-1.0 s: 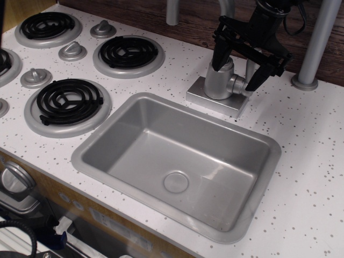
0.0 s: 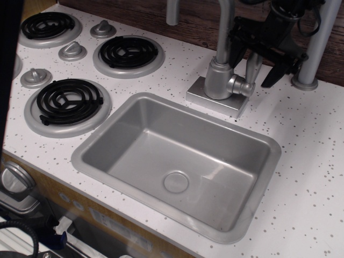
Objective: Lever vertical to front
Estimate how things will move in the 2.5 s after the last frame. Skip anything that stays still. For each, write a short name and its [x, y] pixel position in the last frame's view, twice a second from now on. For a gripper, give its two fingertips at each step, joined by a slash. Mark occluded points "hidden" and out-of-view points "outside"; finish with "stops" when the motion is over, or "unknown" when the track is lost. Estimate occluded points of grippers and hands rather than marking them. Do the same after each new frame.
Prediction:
silver faucet lever: [252, 71] [252, 71] [252, 71] [250, 76] [245, 87] [241, 96]
black robot gripper: [232, 68]/[264, 87] [242, 51]/[273, 69] [246, 60]/[262, 69] [241, 68]/[258, 76] [233, 89]/[251, 97] [229, 103]/[246, 110]

